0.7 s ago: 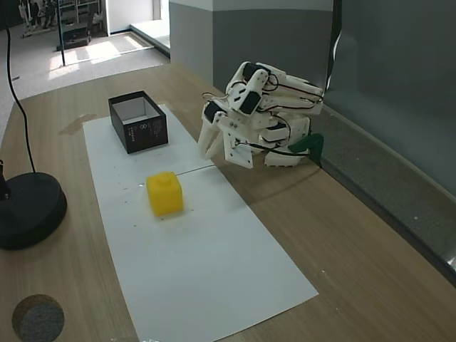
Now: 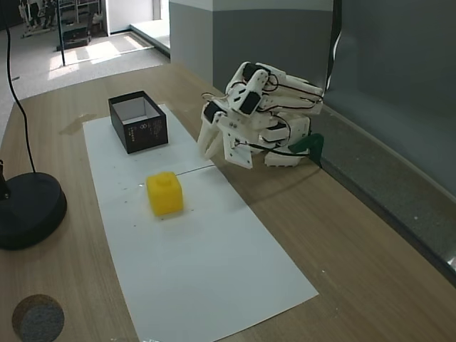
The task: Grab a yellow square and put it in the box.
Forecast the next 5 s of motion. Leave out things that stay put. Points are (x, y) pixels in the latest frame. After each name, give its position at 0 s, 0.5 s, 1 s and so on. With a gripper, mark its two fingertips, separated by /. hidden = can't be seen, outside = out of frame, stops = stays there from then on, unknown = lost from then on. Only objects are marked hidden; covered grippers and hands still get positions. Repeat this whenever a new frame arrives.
yellow block: (165, 194) (165, 194) (165, 194) (165, 194) (165, 193) (145, 148) (121, 82) (137, 78) (139, 99) (137, 102) (136, 109)
gripper: (203, 157)/(202, 157) (187, 133)/(175, 119) (189, 134)/(168, 124) (194, 160)/(163, 165) (186, 180)/(153, 192) (183, 185)/(169, 190) (124, 64)/(112, 58) (144, 83)/(134, 80) (144, 98)/(134, 96) (144, 98)/(122, 93) (133, 58)/(132, 58)

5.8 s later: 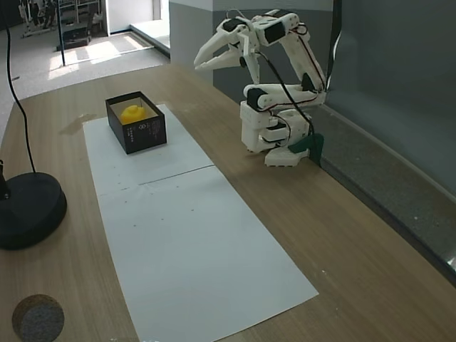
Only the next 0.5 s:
gripper: (196, 65)/(196, 65) (189, 103)/(189, 103)

